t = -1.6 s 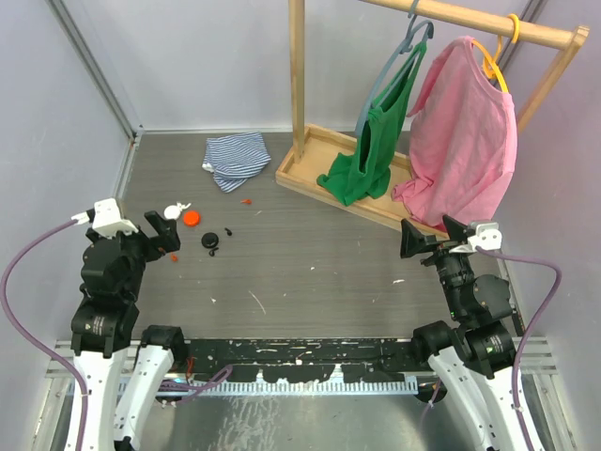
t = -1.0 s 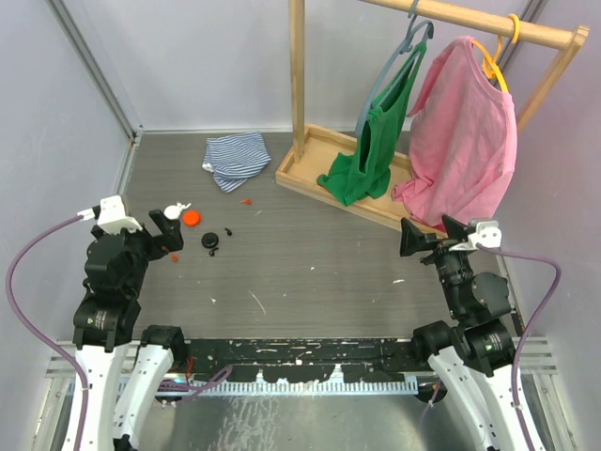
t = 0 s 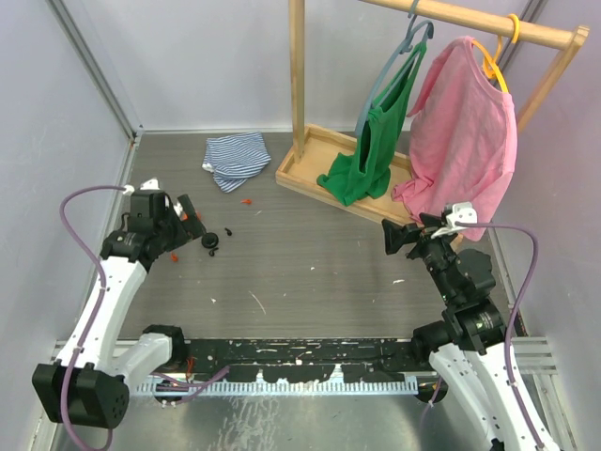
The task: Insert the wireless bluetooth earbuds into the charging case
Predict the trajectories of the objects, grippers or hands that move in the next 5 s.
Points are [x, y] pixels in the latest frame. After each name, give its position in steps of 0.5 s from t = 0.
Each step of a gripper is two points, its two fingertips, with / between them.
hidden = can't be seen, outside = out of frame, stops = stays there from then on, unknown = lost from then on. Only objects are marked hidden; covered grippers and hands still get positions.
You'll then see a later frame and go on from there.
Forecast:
round black charging case: [209, 241] [209, 241] [209, 241] [209, 241] [209, 241] [209, 241] [214, 239] [227, 233] [240, 231] [248, 227] [250, 223]
robot's left gripper: [172, 243]/[203, 227] [164, 247]/[193, 228] [189, 243]/[219, 231] [195, 240]/[227, 235] [196, 244]/[218, 240] [201, 243]/[217, 239] [207, 244]/[222, 239] [225, 233]/[236, 224] [237, 237]/[245, 225] [246, 230]/[250, 217] [248, 225]/[250, 212]
robot's right gripper: [384, 219]/[419, 214] [386, 220]/[422, 212] [386, 220]/[422, 212] [384, 221]/[420, 213] [385, 221]/[421, 213] [386, 221]/[422, 213] [377, 223]/[411, 213] [347, 227]/[372, 211] [312, 240]/[330, 219] [281, 247]/[299, 223] [266, 235]/[283, 217]

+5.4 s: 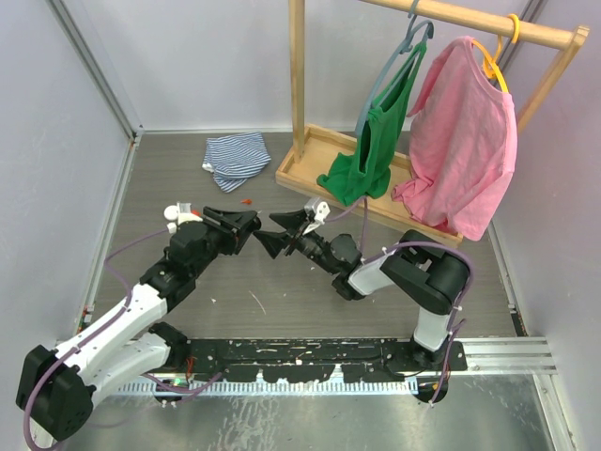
round black charging case: [254, 223] [257, 222] [258, 223] [263, 222] [277, 216] [284, 226] [283, 232] [281, 234] [280, 236] [278, 234] [282, 231]
robot's left gripper: [251, 227]/[254, 213] [255, 225]/[257, 212] [255, 226]/[258, 211] [253, 225]/[264, 205] [246, 208]/[271, 204] [266, 211]/[287, 224] [274, 219]/[287, 232] [279, 224]/[288, 234] [282, 227]/[286, 232] [279, 226]/[281, 230] [282, 222]/[285, 226]
robot's right gripper: [254, 232]/[269, 215] [252, 231]/[262, 219] [253, 230]/[257, 224] [260, 227]/[264, 220] [278, 225]/[281, 218] [284, 236]/[285, 230] [284, 242]/[284, 235] [284, 243]/[284, 236] [284, 244]/[284, 237] [285, 248]/[285, 232] [285, 243]/[284, 226]

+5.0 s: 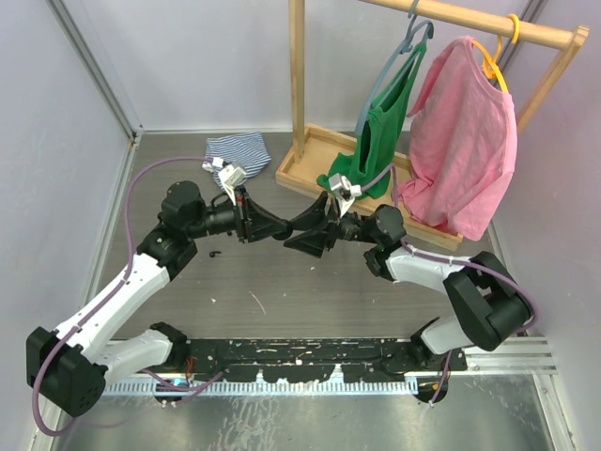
round black charging case: [283, 230] [284, 228] [285, 231] [286, 233] [286, 236] [287, 236] [287, 237] [287, 242] [292, 244] [296, 246] [291, 252]
robot's left gripper: [283, 221]/[285, 225] [283, 219]/[286, 223] [286, 223]/[288, 227] [280, 224]/[286, 235] [278, 224]/[286, 238] [280, 225]/[289, 236] [279, 223]/[289, 232] [277, 221]/[288, 229] [251, 225]/[273, 232] [212, 240]/[245, 234] [192, 251]/[221, 234]
robot's right gripper: [284, 242]/[284, 225] [282, 242]/[281, 228] [282, 238]/[282, 230] [283, 241]/[282, 233] [284, 244]/[284, 237] [284, 244]/[284, 236] [285, 246]/[285, 238] [285, 250]/[286, 242] [292, 257]/[293, 248] [295, 257]/[297, 248] [290, 262]/[292, 253]

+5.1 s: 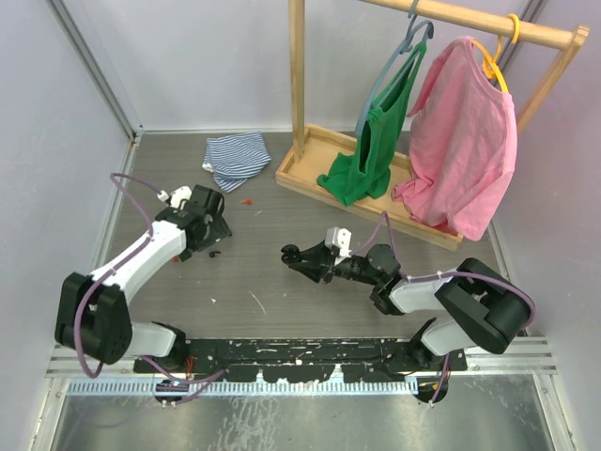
black earbud: [214, 254] [214, 254] [214, 254] [214, 254] [212, 256] [211, 256] [212, 256] [212, 256] [212, 256] [218, 255] [229, 244]
robot's left gripper: [191, 252]/[220, 235] [194, 260]/[222, 244] [195, 262]/[219, 249] [195, 266]/[214, 255] [197, 258]/[213, 249] [200, 258]/[211, 251] [204, 255]/[212, 250] [204, 256]/[212, 251] [207, 255]/[211, 252] [211, 258]/[215, 256] [220, 237]/[224, 235]

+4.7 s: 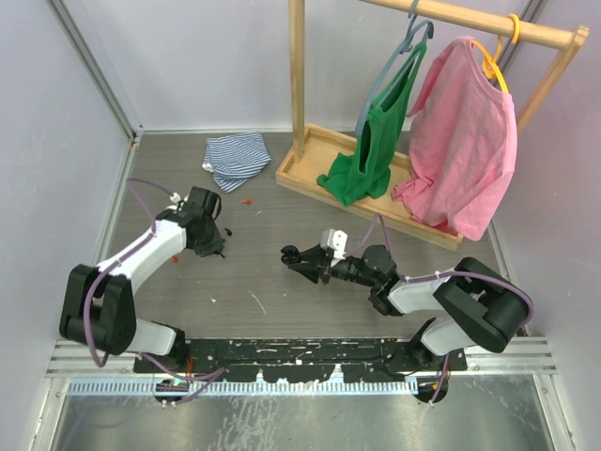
round black charging case: [290, 254] [289, 247] [288, 239] [290, 238] [291, 238] [292, 237] [293, 236] [294, 236] [300, 241] stops
black earbud: [221, 255] [237, 242] [259, 239] [277, 236] [284, 236] [287, 238] hidden hidden hidden hidden hidden
robot's left gripper: [215, 251]/[219, 249] [223, 231]/[228, 230] [251, 228]/[255, 228] [273, 227]/[278, 228] [280, 229]/[285, 230] [283, 231]/[288, 232] [283, 232]/[291, 235] [276, 234]/[293, 238] [256, 227]/[283, 230] [220, 223]/[247, 219] [213, 231]/[231, 224]
robot's right gripper: [289, 265]/[291, 256] [287, 255]/[291, 247] [286, 249]/[290, 241] [287, 247]/[291, 238] [288, 247]/[292, 238] [289, 246]/[293, 237] [289, 247]/[293, 238] [290, 246]/[295, 237] [298, 252]/[303, 244] stops

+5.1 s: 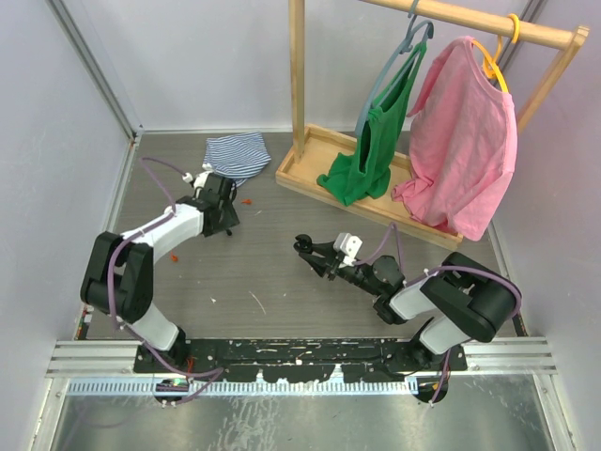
black earbud: [228, 231] [229, 232] [235, 235] [249, 253] [254, 260] stops
robot's left gripper: [215, 229]/[231, 222] [225, 231]/[231, 228] [234, 235]/[238, 233] [251, 254]/[256, 254] [244, 254]/[258, 255] [241, 257]/[255, 258] [233, 257]/[246, 258] [232, 246]/[247, 247] [234, 249]/[248, 250] [240, 251]/[254, 253] [246, 254]/[260, 257]

